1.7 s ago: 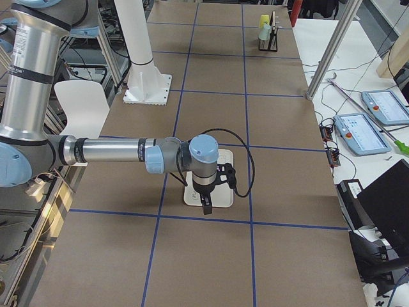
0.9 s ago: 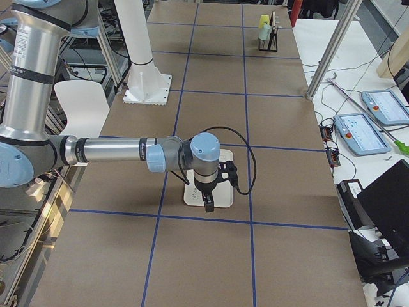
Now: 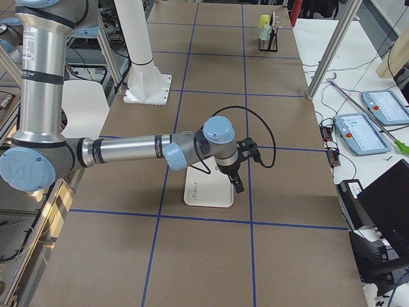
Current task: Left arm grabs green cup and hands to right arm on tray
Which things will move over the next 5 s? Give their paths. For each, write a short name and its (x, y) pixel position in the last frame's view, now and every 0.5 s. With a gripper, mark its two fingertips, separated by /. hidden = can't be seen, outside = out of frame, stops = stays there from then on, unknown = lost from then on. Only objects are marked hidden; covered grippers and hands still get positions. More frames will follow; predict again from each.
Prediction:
robot's left gripper: outside outside/(255, 2) (265, 8)/(262, 15) (266, 19)/(263, 25) (268, 23)/(265, 29) (268, 25)/(265, 31) (268, 25)/(265, 32) (268, 26)/(265, 33) (267, 28)/(265, 33) (267, 28)/(265, 33) (269, 23)/(267, 28)
robot's right gripper: (231, 170)/(240, 189) (238, 159)/(248, 177) (239, 157)/(249, 175) stops

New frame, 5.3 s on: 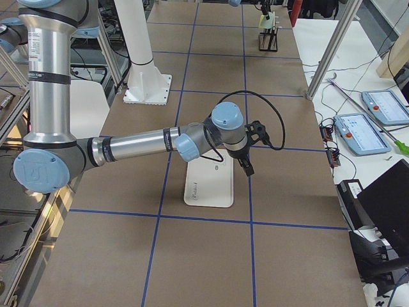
light green cup: (267, 20) (266, 10) (262, 9) (257, 9) (252, 8) (244, 8) (236, 8) (230, 9) (229, 9) stops
robot's left gripper: (270, 17)/(268, 21) (269, 4)/(267, 8) (267, 1)/(267, 2) (262, 6)/(263, 4) (253, 9)/(255, 3) (241, 11)/(244, 3) (237, 11)/(240, 2) (231, 12)/(234, 2) (228, 11)/(231, 2) stops
robot's right gripper: (239, 154)/(249, 173) (240, 149)/(249, 167) (246, 117)/(252, 136) (249, 81)/(252, 102) (249, 54)/(251, 75) (237, 34)/(240, 55) (226, 16)/(229, 36) (220, 7)/(223, 25) (221, 4)/(224, 23) (223, 1)/(225, 20) outside/(226, 15)

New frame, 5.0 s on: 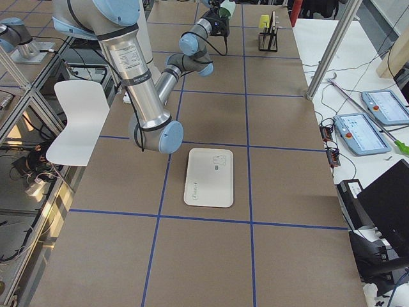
light green cup: (227, 10) (227, 10) (227, 10) (227, 10) (227, 10) (227, 10) (228, 10) (230, 17) (233, 23) (237, 42) (243, 66)
robot's left gripper: (226, 14)/(229, 4) (226, 13)/(229, 4) (226, 14)/(229, 4) (226, 14)/(229, 4) (226, 14)/(229, 4) (226, 14)/(229, 4) (226, 15)/(229, 3) (226, 15)/(229, 1) (226, 16)/(230, 3) (230, 21)/(233, 9) (234, 29)/(236, 21)
robot's right gripper: outside/(226, 15) outside/(226, 12) outside/(225, 10) (225, 1)/(226, 9) (225, 2)/(226, 9) (226, 4)/(226, 9) (225, 4)/(225, 5) (224, 2)/(224, 3) (228, 14)/(228, 15) (239, 35)/(239, 35) (247, 60)/(247, 61)

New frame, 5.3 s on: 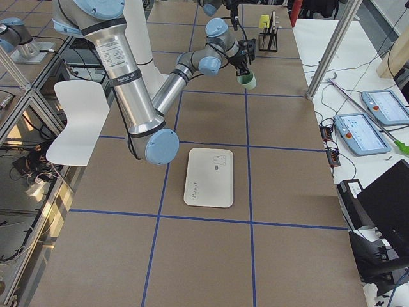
light green cup: (247, 79) (241, 98) (236, 117) (232, 128) (229, 137) (223, 147) (219, 156) (217, 161) (217, 165) stops
robot's left gripper: (235, 31)/(236, 26) (241, 30)/(240, 31) (241, 21)/(238, 27) (239, 8)/(235, 15) outside outside stops
robot's right gripper: (248, 74)/(248, 74) (243, 96)/(243, 96) (234, 113)/(234, 114) (231, 121)/(231, 121) (227, 130)/(227, 130) (222, 139)/(222, 140) (217, 149)/(217, 150) (218, 156)/(218, 156) (217, 160)/(217, 161) (218, 149)/(219, 162) (225, 147)/(228, 162)

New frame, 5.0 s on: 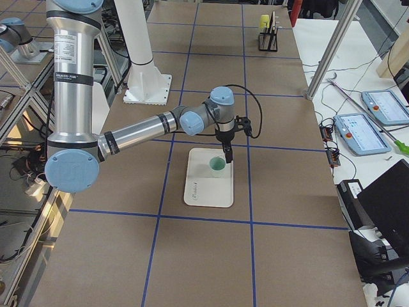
robot's right gripper: (225, 147)/(228, 162) (220, 172)/(226, 190) (201, 197)/(207, 218) (198, 202)/(203, 223) (201, 200)/(206, 221) (201, 199)/(206, 221) (201, 197)/(206, 218) (198, 200)/(203, 221) stops

